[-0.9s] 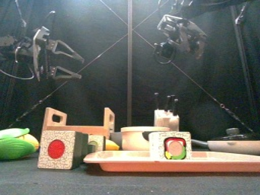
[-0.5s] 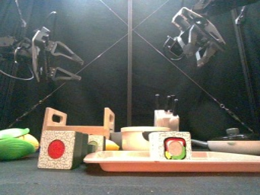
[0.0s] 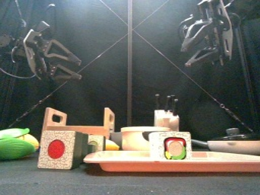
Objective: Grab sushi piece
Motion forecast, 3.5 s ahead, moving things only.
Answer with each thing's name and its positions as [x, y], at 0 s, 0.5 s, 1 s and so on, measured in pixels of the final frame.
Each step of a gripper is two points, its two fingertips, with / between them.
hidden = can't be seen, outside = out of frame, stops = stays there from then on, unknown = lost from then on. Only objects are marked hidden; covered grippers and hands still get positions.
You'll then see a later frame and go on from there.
left gripper: [80, 62]/[81, 77] [69, 64]/[75, 78] [58, 67]/[69, 81] [54, 69]/[67, 83] stops
right gripper: [182, 50]/[186, 65] [180, 72]/[181, 86] [179, 98]/[176, 105] [175, 113]/[172, 117] [170, 121]/[167, 123] [165, 128]/[163, 128] [162, 135]/[160, 133] [160, 139]/[158, 135]

